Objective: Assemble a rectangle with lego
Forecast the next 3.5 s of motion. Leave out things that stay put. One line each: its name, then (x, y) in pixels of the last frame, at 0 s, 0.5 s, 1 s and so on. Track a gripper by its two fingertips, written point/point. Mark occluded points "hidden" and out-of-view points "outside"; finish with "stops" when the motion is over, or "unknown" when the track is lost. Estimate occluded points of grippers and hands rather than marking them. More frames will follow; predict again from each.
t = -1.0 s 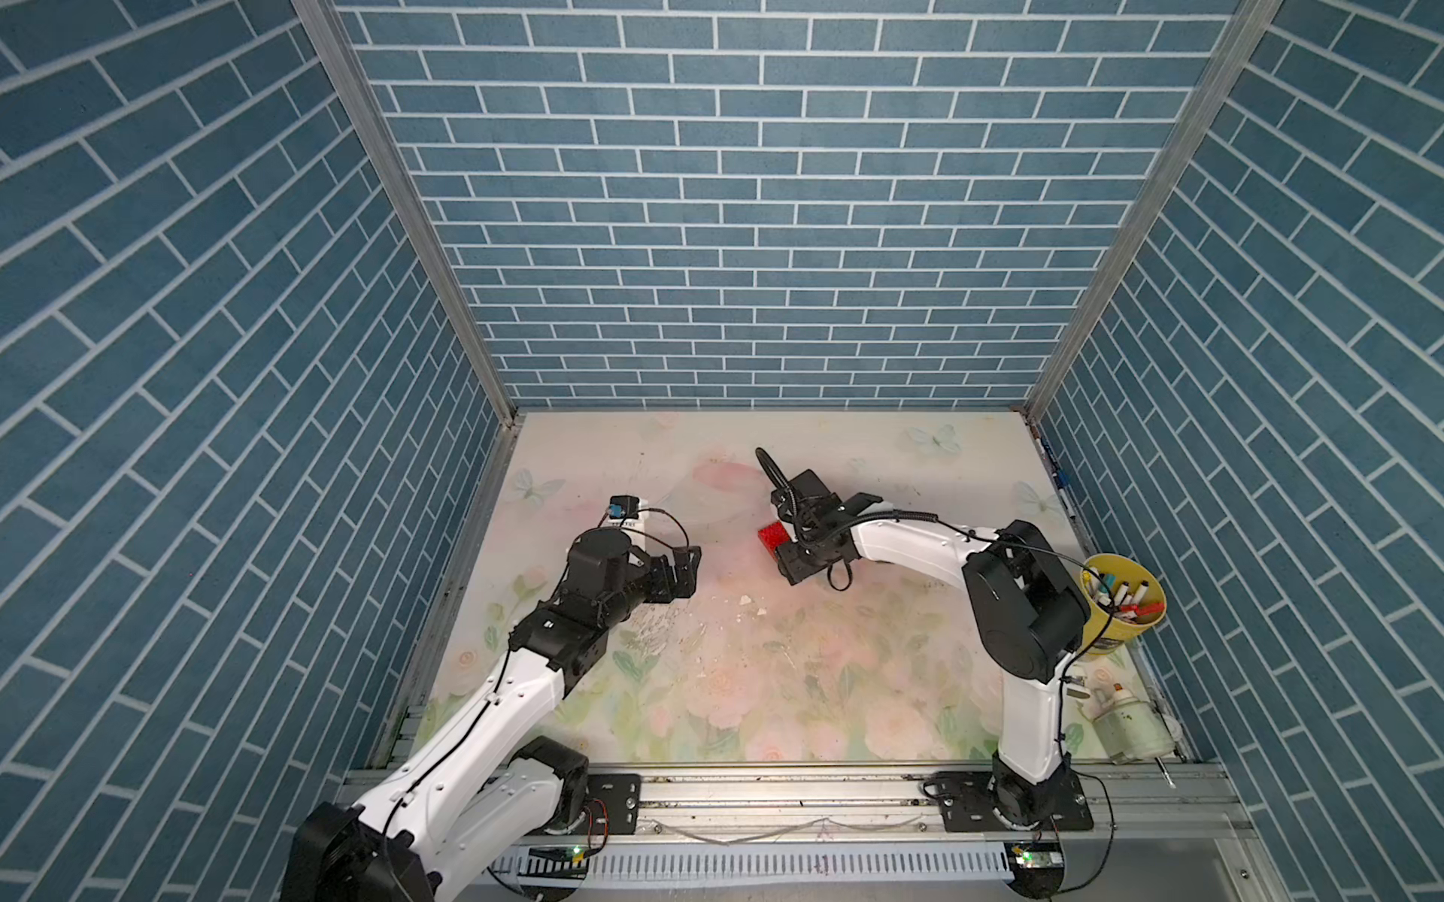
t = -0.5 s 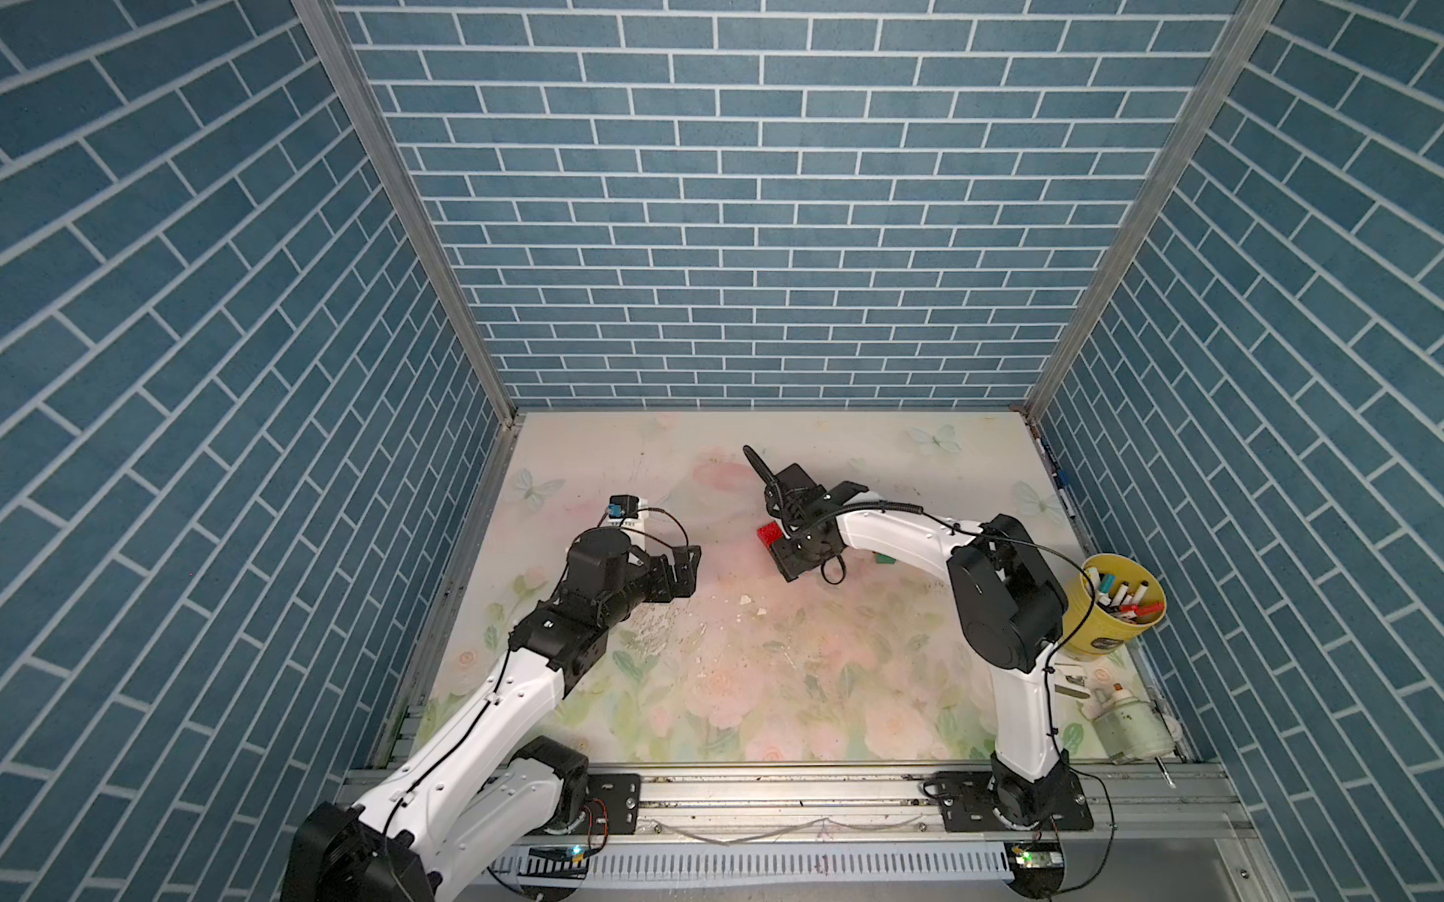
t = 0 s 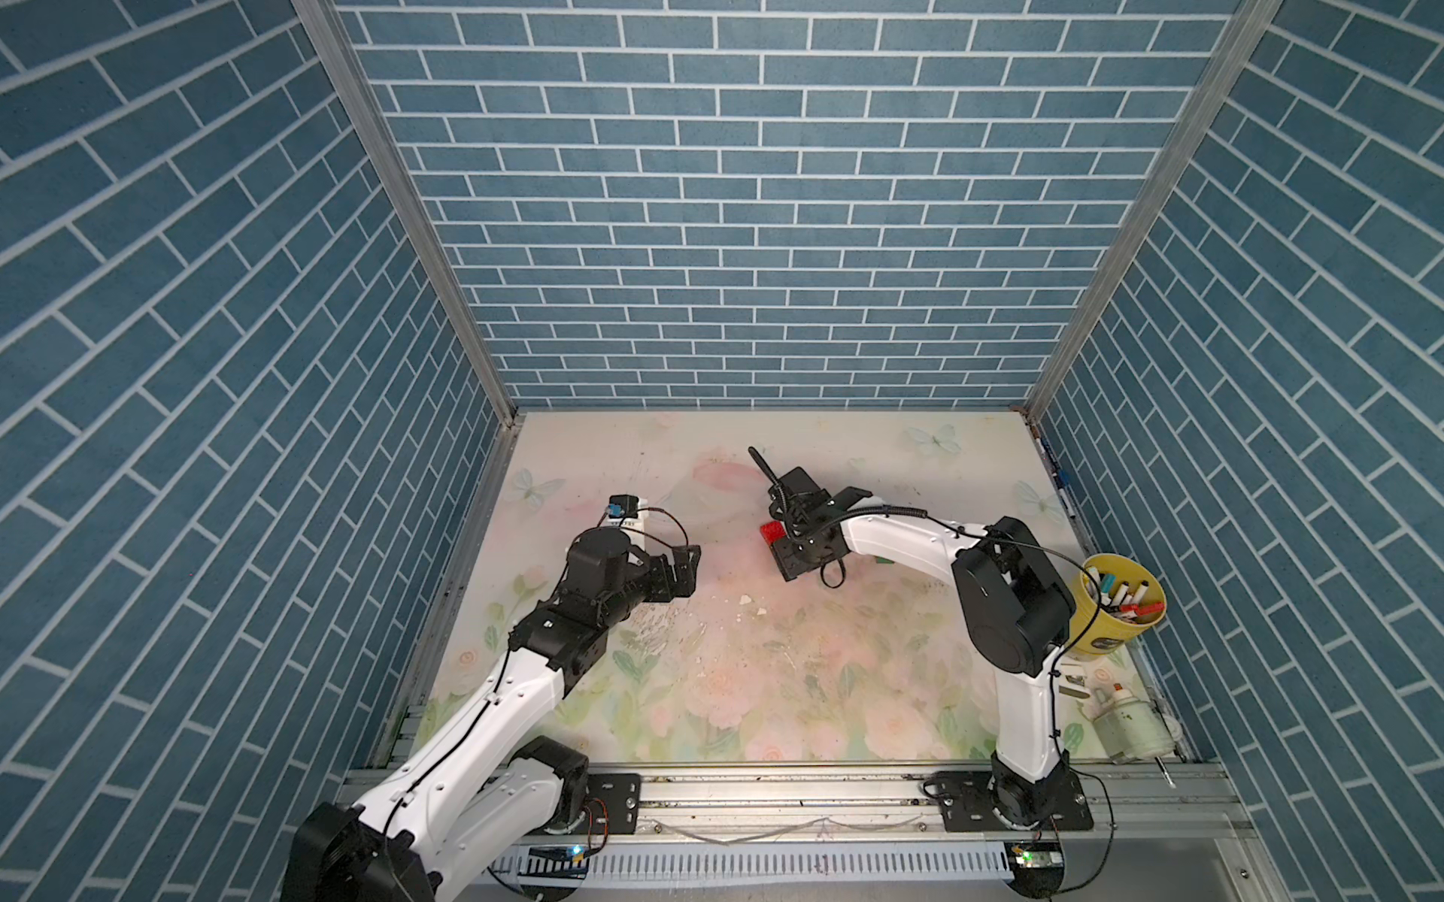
robot's left gripper: (647, 552)/(699, 551) (645, 548)/(697, 548) (642, 545)/(695, 545) (594, 497)/(657, 495) (570, 529)/(628, 526) (556, 531)/(613, 526) stops
robot's right gripper: (785, 569)/(814, 556) (794, 571)/(827, 564) (788, 572)/(833, 565) (895, 465)/(946, 467) (962, 548)/(1009, 558) (954, 534)/(995, 537) (955, 536)/(1006, 541) (954, 535)/(1006, 540)

